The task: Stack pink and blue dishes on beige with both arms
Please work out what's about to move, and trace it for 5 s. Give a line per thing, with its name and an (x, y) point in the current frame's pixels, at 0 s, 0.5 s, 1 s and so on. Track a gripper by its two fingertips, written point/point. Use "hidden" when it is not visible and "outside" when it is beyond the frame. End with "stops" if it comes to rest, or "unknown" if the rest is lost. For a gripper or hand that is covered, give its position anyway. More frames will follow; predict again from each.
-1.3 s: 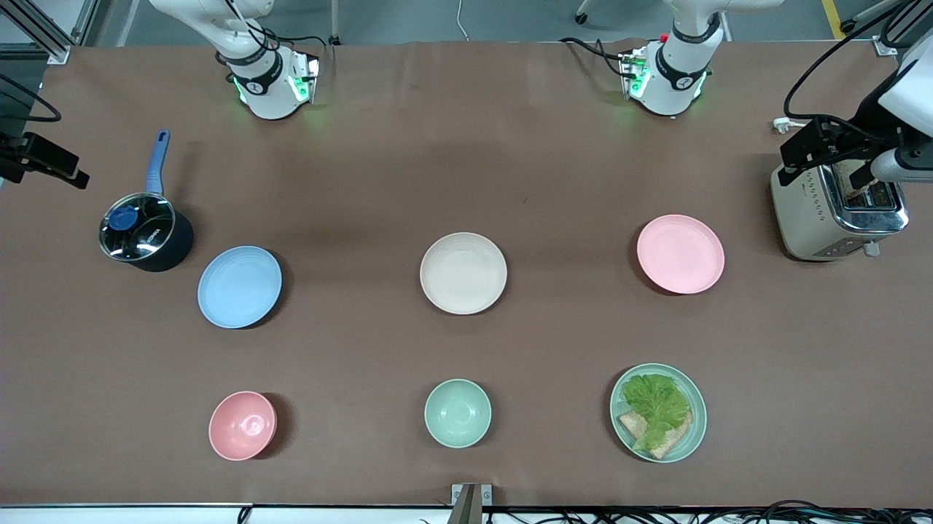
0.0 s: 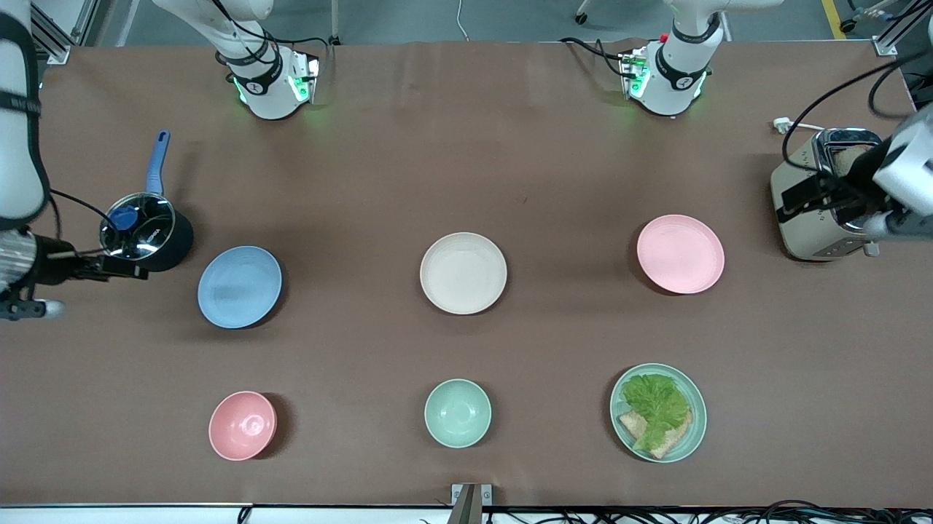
blue plate: (239, 287) (239, 287) (239, 287) (239, 287) (234, 286) (203, 284) (225, 284) (274, 279) (320, 271) (375, 256) (438, 250)
pink plate: (681, 253) (681, 253) (681, 253) (678, 253) (675, 256) (613, 247) (507, 240) (466, 247) (464, 261) (464, 269) (464, 269)
robot's left gripper: (780, 219)/(834, 220) (739, 256)/(779, 267) (709, 267)/(738, 277) (707, 265)/(719, 270) (716, 272)/(717, 273) (672, 260)/(674, 260) (543, 243)/(545, 244) (504, 262)/(506, 262) (499, 269)/(505, 270) (496, 282)/(528, 285) (610, 267)/(660, 268)
robot's right gripper: (109, 276)/(146, 274) (174, 288)/(199, 284) (199, 287)/(215, 283) (203, 285)/(214, 282) (208, 284)/(210, 284) (157, 280)/(159, 280) (183, 277)/(184, 277) (227, 273)/(229, 274) (262, 269)/(263, 269) (333, 249)/(335, 250) (402, 244)/(404, 244)

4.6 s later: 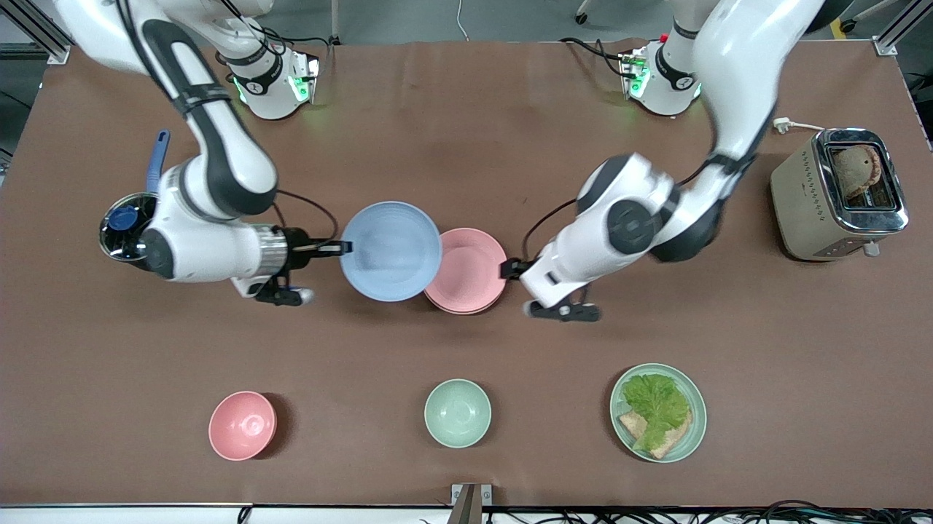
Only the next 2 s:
blue plate: (391, 250) (452, 250) (463, 261) (462, 269) (462, 269)
robot's left gripper: (508, 279)/(548, 283) (648, 264)/(701, 265) (763, 215)/(826, 215) (794, 180)/(861, 177) (794, 178)/(860, 175)
robot's right gripper: (348, 246)/(350, 246) (412, 244)/(414, 244) (426, 252)/(428, 253) (422, 258)/(434, 259) (368, 256)/(402, 256)

